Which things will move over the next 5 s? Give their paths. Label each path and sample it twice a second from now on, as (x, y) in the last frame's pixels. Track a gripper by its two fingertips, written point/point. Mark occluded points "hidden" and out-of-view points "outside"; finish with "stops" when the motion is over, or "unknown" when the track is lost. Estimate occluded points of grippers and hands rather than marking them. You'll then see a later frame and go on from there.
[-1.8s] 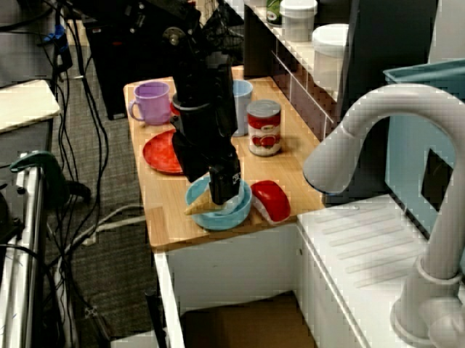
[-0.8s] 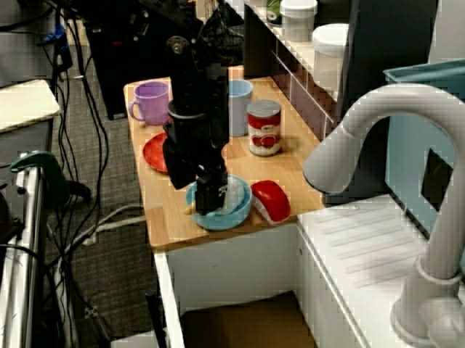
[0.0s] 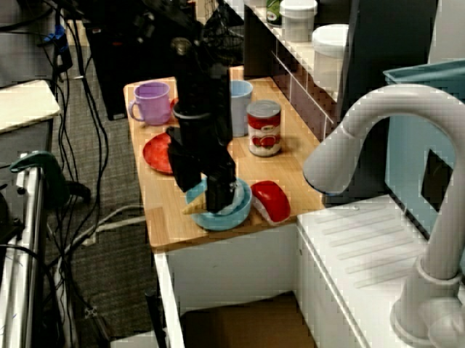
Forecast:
toy ice cream cone: (218, 197) (223, 196) (228, 195) (228, 186) (220, 162) (216, 140) (211, 120) (203, 107) (194, 93) (185, 83) (183, 91)
light blue bowl: (219, 202) (224, 202) (229, 202) (234, 199) stops
black robot gripper: (188, 189)/(217, 210) (198, 191)/(226, 211) (208, 193)/(235, 211) (210, 186)/(235, 203) (201, 161)/(226, 177) (195, 133)/(222, 149) (192, 110)/(219, 127) (185, 96)/(210, 112) (175, 80)/(199, 97) (166, 72)/(189, 87) (164, 83)/(186, 98)

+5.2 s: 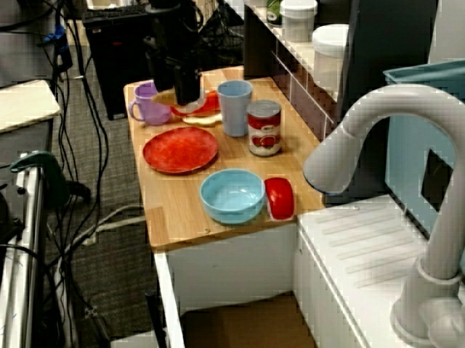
toy ice cream cone: (183, 96) (184, 120) (184, 130) (183, 140) (184, 146) stops
black robot gripper: (163, 90)/(186, 104) (168, 115)/(189, 129) (168, 123)/(191, 136) (168, 130)/(192, 144) (173, 128)/(199, 140) (185, 114)/(214, 121) (188, 112)/(218, 118) stops

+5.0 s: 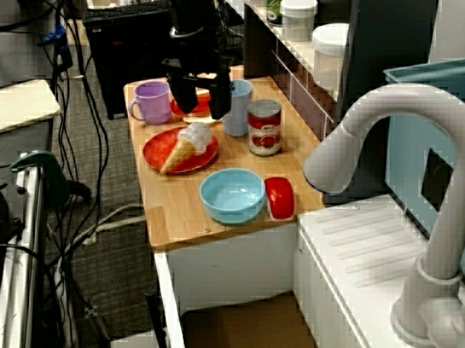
black robot gripper: (188, 112)/(218, 119) (188, 112)/(218, 119) (188, 112)/(218, 119) (188, 112)/(218, 119) (189, 113)/(218, 119) (189, 114)/(219, 121) (198, 117)/(229, 124) (208, 119)/(241, 128) (219, 122)/(254, 131) (213, 133)/(246, 143) (204, 140)/(234, 154)

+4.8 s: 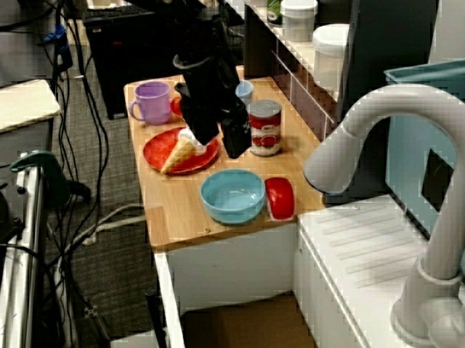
black robot gripper: (206, 143)/(235, 157) (202, 137)/(232, 149) (201, 133)/(230, 145) (201, 133)/(230, 145) (201, 133)/(230, 145) (186, 145)/(213, 159) (181, 154)/(207, 170) (191, 157)/(217, 174) (202, 160)/(227, 178) (211, 163)/(235, 181) (204, 171)/(228, 189)

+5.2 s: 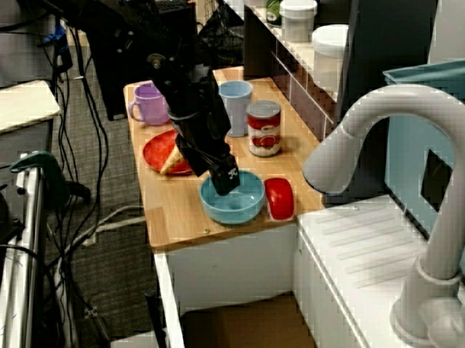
light blue bowl: (232, 196) (232, 196) (231, 195) (230, 194) (222, 168) (212, 137) (199, 104) (225, 94) (252, 92) (260, 79) (265, 84)
black robot gripper: (201, 175)/(225, 194) (202, 179)/(224, 198) (205, 180)/(221, 193) (208, 181)/(217, 189) (200, 158)/(207, 165) (190, 129)/(197, 136) (178, 99)/(185, 106) (200, 91)/(207, 97) (227, 89)/(234, 94) (235, 77)/(242, 82) (239, 82)/(247, 87)

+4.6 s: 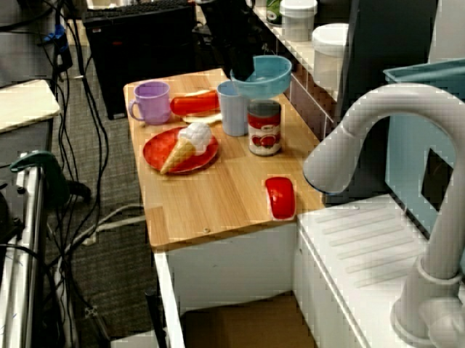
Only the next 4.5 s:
light blue bowl: (262, 77) (266, 85) (268, 92) (267, 94) (266, 100) stops
black robot gripper: (237, 75)/(244, 79) (240, 84)/(247, 89) (241, 90)/(249, 95) (239, 92)/(247, 97) (237, 94)/(249, 98) (228, 97)/(256, 102) (225, 95)/(254, 101) (221, 90)/(251, 94) (214, 80)/(245, 82) (205, 70)/(235, 69)

